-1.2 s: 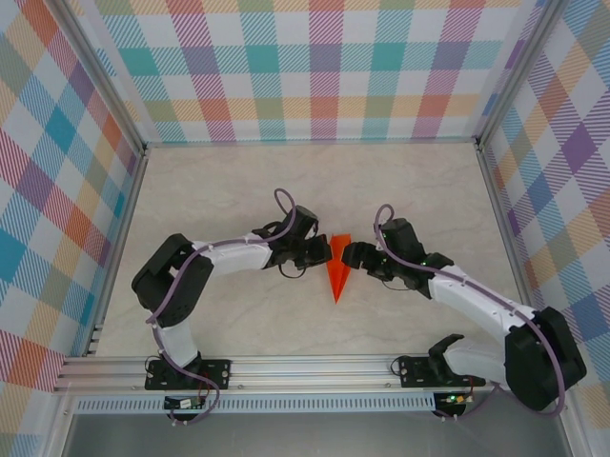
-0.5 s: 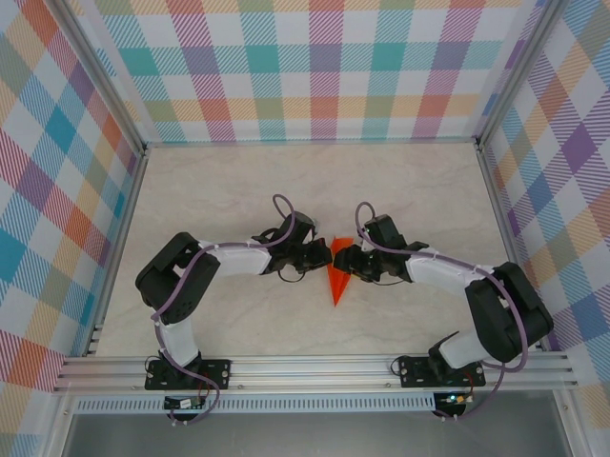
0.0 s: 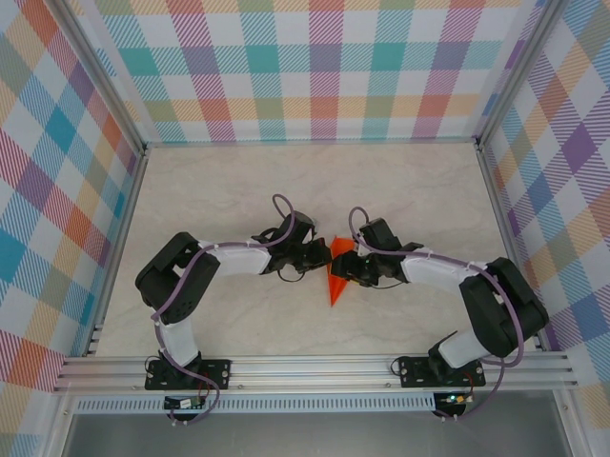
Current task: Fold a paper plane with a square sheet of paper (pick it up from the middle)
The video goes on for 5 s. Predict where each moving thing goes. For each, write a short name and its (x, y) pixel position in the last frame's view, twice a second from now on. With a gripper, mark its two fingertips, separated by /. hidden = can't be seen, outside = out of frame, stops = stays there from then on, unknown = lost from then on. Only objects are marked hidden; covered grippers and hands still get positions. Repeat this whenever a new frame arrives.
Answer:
orange paper plane: (339, 266) (339, 266) (345, 263) (351, 260) (354, 261) (354, 260) (346, 245) (336, 227) (324, 215) stops
robot's left gripper: (330, 259)/(330, 259) (330, 259)/(330, 259) (328, 260)/(332, 259) (285, 244)/(307, 237) (253, 251)/(287, 244) (253, 252)/(287, 245) (247, 251)/(281, 243) (239, 258)/(273, 250) (238, 261)/(272, 252) (239, 262)/(273, 253) (228, 246)/(262, 235)
robot's right gripper: (332, 272)/(345, 277) (332, 276)/(343, 280) (339, 277)/(341, 278) (351, 267)/(352, 268) (354, 268)/(357, 269) (353, 271)/(359, 271) (352, 266)/(356, 267) (338, 235)/(340, 235) (324, 221)/(327, 221) (322, 226)/(327, 226) (315, 199)/(335, 200)

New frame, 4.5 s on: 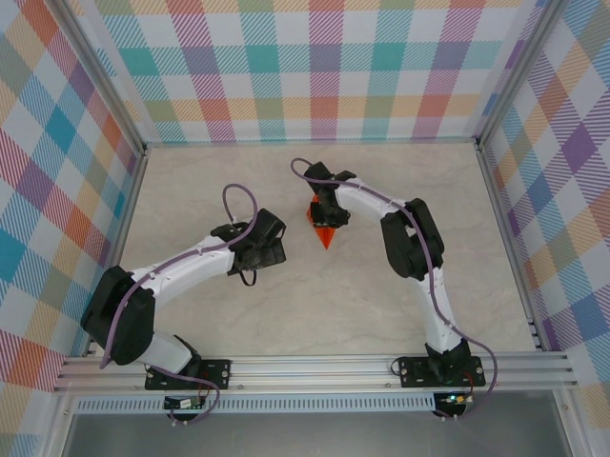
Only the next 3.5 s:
robot's left gripper: (239, 262)/(273, 253) (227, 245)/(261, 235) (175, 229)/(210, 215) (157, 252)/(191, 237) (181, 233)/(214, 226) (193, 231)/(225, 228) (192, 226)/(224, 222) (196, 226)/(227, 224)
robot's right gripper: (322, 226)/(327, 226) (315, 197)/(335, 199) (390, 191)/(427, 199) (422, 227)/(457, 236) (410, 220)/(444, 224) (405, 220)/(437, 222) stops

